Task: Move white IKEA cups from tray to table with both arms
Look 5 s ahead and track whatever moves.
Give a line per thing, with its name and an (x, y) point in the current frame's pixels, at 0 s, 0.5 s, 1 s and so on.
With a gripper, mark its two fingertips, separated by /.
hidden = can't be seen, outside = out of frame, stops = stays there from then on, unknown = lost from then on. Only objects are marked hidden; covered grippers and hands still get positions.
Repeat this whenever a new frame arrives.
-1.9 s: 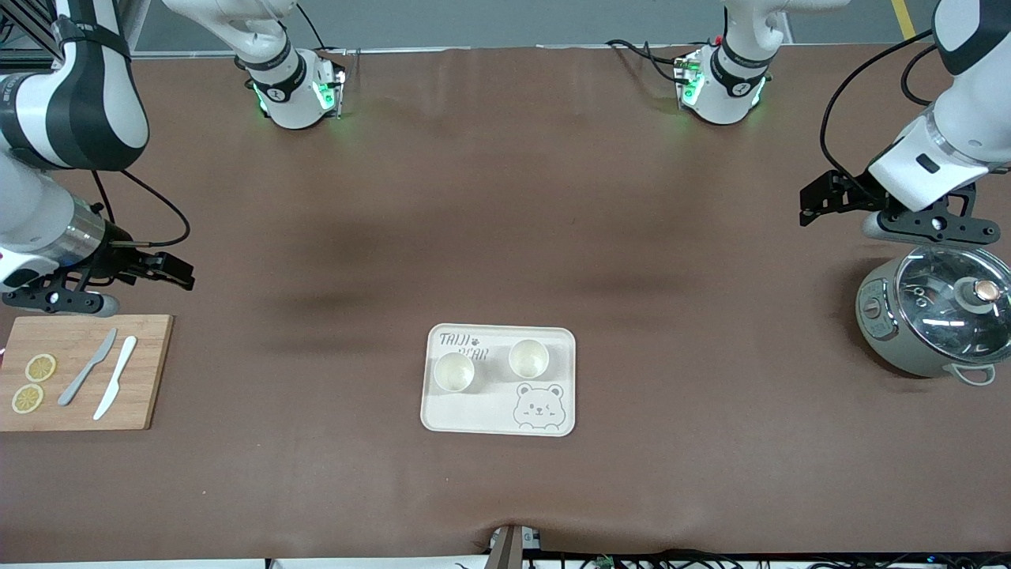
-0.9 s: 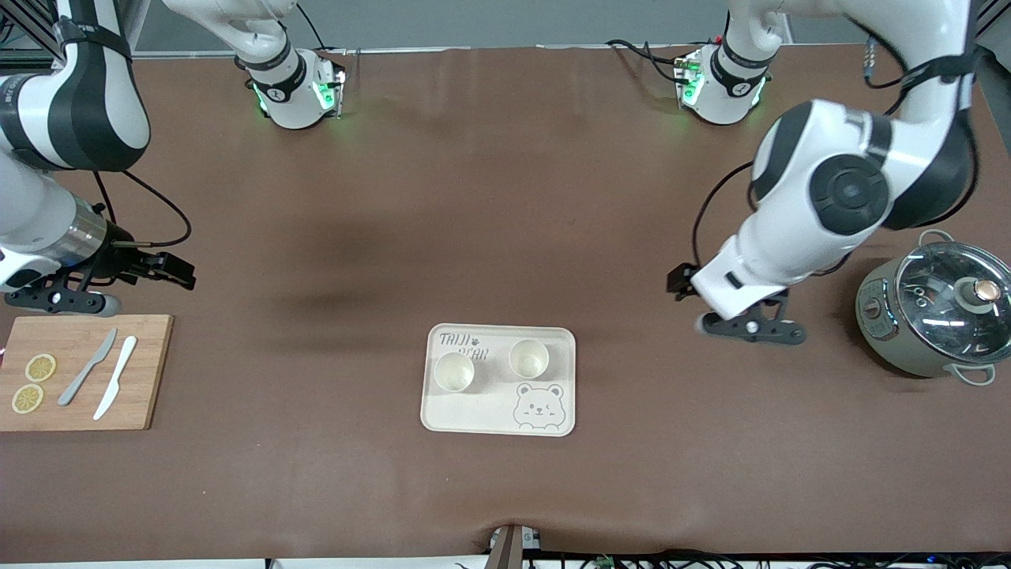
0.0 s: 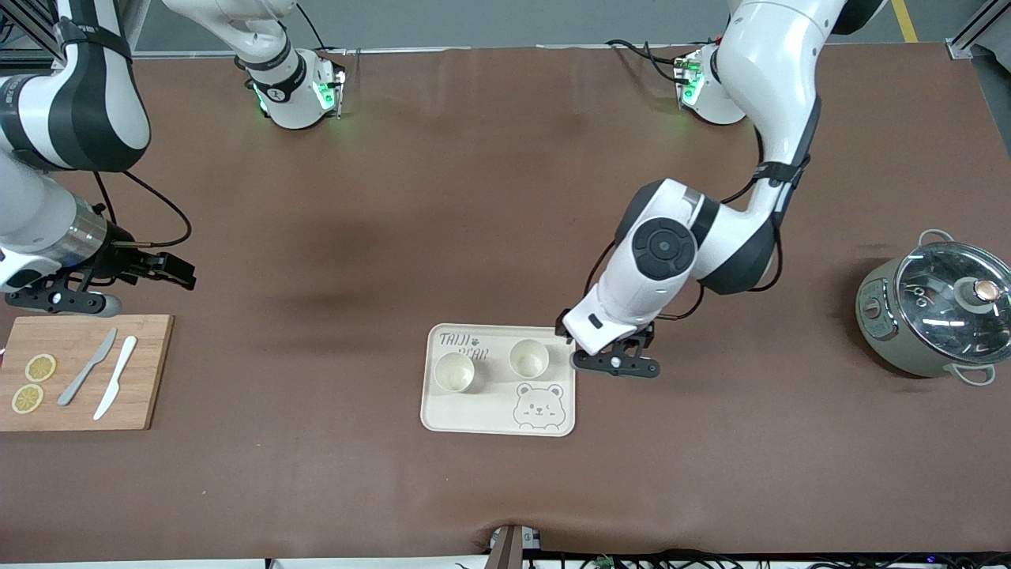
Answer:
white cup: (529, 357) (529, 357) (529, 357) (529, 357) (529, 357) (527, 356) (525, 355) (534, 354) (573, 352) (614, 348) (670, 330)
robot's left gripper: (568, 339)/(618, 346) (539, 353)/(586, 359) (524, 354)/(570, 361) (524, 360)/(569, 367) (523, 362)/(566, 369) (524, 365)/(565, 371) (528, 363)/(541, 363) (535, 365)/(537, 365) (575, 370)/(577, 370) (634, 356)/(636, 356) (700, 344)/(701, 345)
robot's right gripper: (139, 280)/(192, 284) (139, 280)/(192, 285) (139, 280)/(192, 285) (139, 280)/(192, 285) (139, 280)/(192, 285) (140, 281)/(192, 285) (140, 281)/(192, 285) (140, 282)/(192, 286) (176, 281)/(227, 289) (270, 290)/(316, 304) (361, 308)/(402, 328)

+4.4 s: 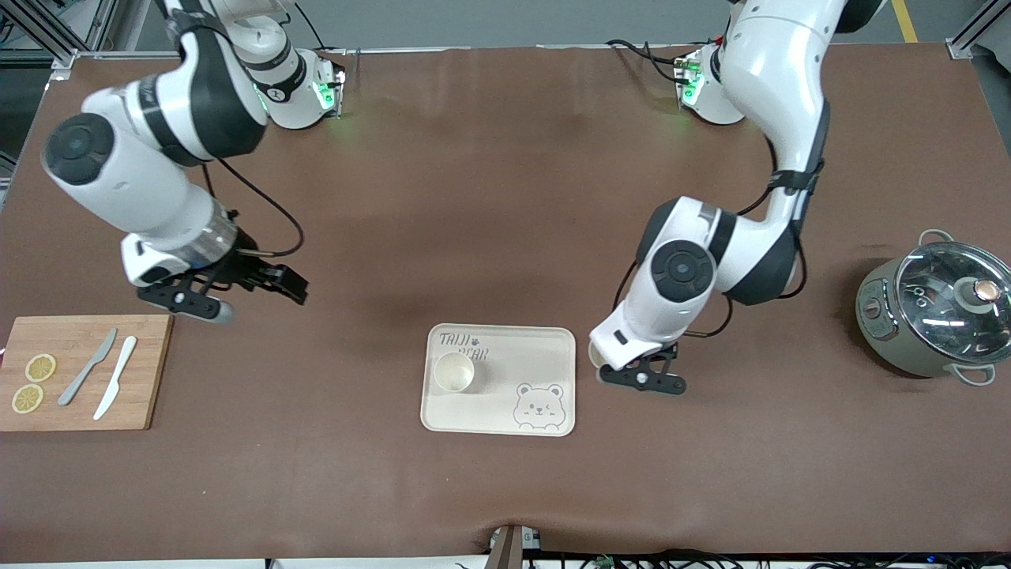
white cup: (607, 351) (662, 332) (711, 313) (717, 299) (741, 283) (755, 278) (764, 277) (768, 278) stops
robot's left gripper: (625, 358)/(627, 359) (693, 347)/(695, 348) (726, 323)/(728, 324) (729, 309)/(730, 310) (753, 295)/(754, 295) (767, 290)/(768, 290) (772, 287)/(774, 288) (778, 290)/(780, 290) (780, 292)/(782, 293) (777, 291)/(792, 298) (773, 289)/(798, 300)
robot's right gripper: (256, 287)/(303, 299) (354, 306)/(395, 325) (394, 323)/(432, 345) (401, 341)/(438, 363) (405, 348)/(441, 371) (414, 350)/(450, 371) (419, 350)/(454, 370) (424, 349)/(459, 368) (432, 353)/(457, 367) (443, 360)/(447, 362) (445, 361)/(446, 361)

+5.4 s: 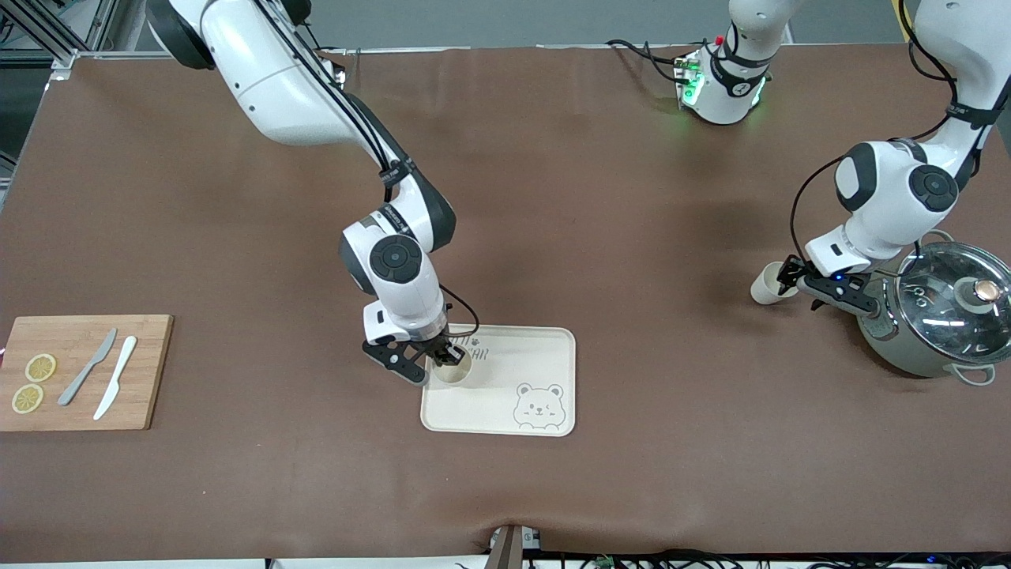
white cup: (452, 365) (380, 349) (308, 333) (247, 320) (251, 328) (256, 336) (257, 342) stops
robot's left gripper: (781, 293)/(811, 307) (794, 287)/(828, 301) (802, 282)/(849, 297) (809, 290)/(865, 300) (812, 296)/(869, 304) (805, 286)/(865, 293) (802, 276)/(865, 282) (812, 261)/(878, 266) (815, 243)/(884, 250) (837, 235)/(906, 240) (839, 231)/(908, 236)
robot's right gripper: (440, 360)/(441, 361) (388, 341)/(390, 341) (271, 325)/(273, 326) (228, 324)/(230, 324) (244, 330)/(246, 330) (248, 343)/(250, 343) (240, 348)/(241, 348) (243, 350)/(244, 350) (245, 352)/(246, 352) (227, 351)/(256, 352) (184, 329)/(231, 330)

